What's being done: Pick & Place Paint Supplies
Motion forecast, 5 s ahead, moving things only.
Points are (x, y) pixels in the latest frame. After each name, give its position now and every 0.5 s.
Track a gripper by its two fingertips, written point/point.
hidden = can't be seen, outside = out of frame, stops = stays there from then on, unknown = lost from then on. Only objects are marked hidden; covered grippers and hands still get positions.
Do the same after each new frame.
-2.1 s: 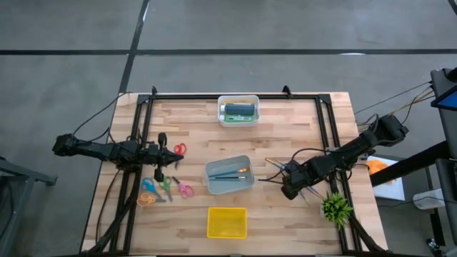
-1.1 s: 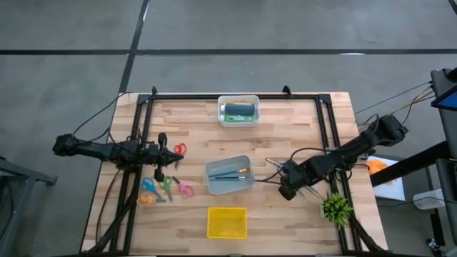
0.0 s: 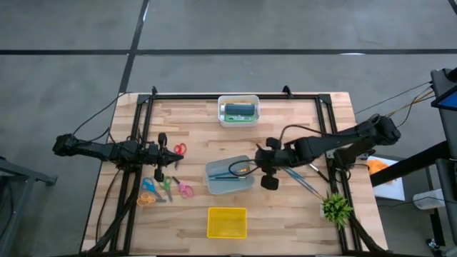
robot's right gripper: (258, 166)/(258, 166) (240, 167)/(240, 167) (229, 171)/(228, 171) (226, 174)/(226, 174) (226, 175)/(226, 174) (226, 176)/(225, 173) (225, 173)/(224, 170) (242, 165)/(241, 161) (271, 170)/(272, 166) (287, 177)/(289, 174) (292, 182)/(295, 180)

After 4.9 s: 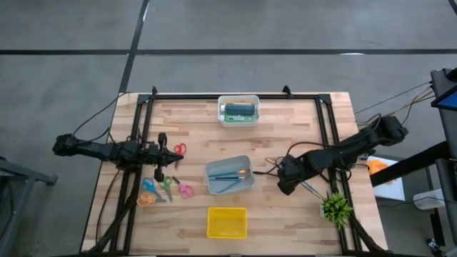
robot's right gripper: (290, 181)/(293, 178) (296, 185)/(299, 183) (300, 187)/(303, 184) (299, 187)/(302, 184) (299, 187)/(302, 185) (299, 186)/(301, 184) (300, 185)/(300, 185) (295, 185)/(295, 184) (285, 175)/(286, 175) (268, 162)/(268, 162) (250, 163)/(250, 163)

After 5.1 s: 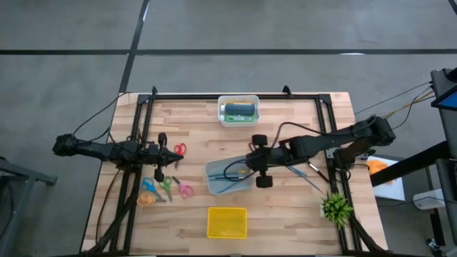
robot's right gripper: (247, 163)/(247, 163) (232, 165)/(232, 165) (230, 170)/(230, 170) (230, 172)/(230, 172) (229, 174)/(228, 170) (228, 171)/(227, 168) (241, 162)/(240, 158) (265, 159)/(265, 156) (280, 162)/(282, 160) (286, 167)/(287, 164) (285, 168)/(286, 166)

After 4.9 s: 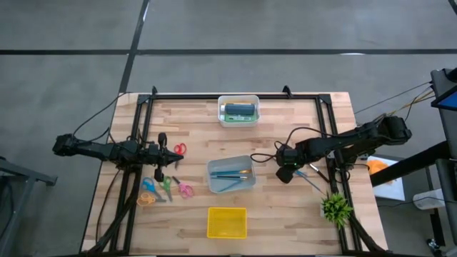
blue paintbrush with orange bristles: (284, 166) (284, 166) (284, 166) (284, 166) (284, 166) (283, 165) (278, 160) hidden (241, 170) (235, 177) (231, 182)
robot's right gripper: (285, 168)/(286, 166) (285, 169)/(287, 167) (284, 169)/(286, 166) (284, 167)/(285, 166) (284, 167)/(284, 166) (281, 166)/(281, 166) (275, 161)/(275, 161) (260, 159)/(260, 159) (243, 168)/(243, 168) (235, 173)/(235, 173) (234, 176)/(233, 176)

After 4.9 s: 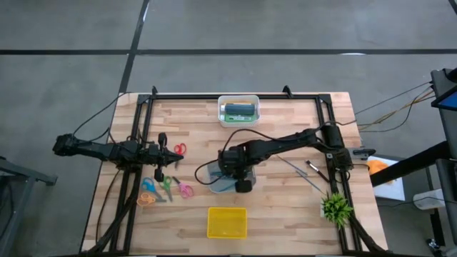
robot's right gripper: (234, 176)/(234, 175) (234, 177)/(234, 176) (234, 178)/(233, 175) (236, 169)/(236, 166) (257, 167)/(258, 164) (286, 166)/(287, 163) (292, 166)/(294, 164) stops

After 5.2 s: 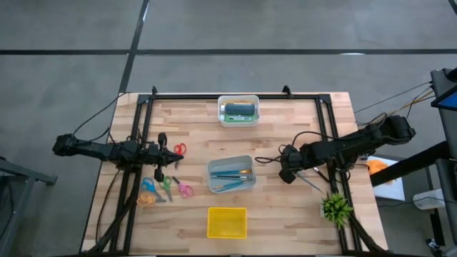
thin blue paintbrush: (288, 168) (280, 163) (271, 158) (248, 165) (237, 171) (236, 174) (234, 176) stops
robot's right gripper: (289, 166)/(289, 166) (279, 162)/(279, 162) (264, 160)/(264, 159) (245, 165)/(245, 165) (237, 170)/(237, 170) (234, 171)/(234, 171) (233, 173)/(233, 173) (233, 173)/(233, 173) (232, 174)/(232, 171) (233, 168)/(232, 165) (258, 162)/(258, 159)

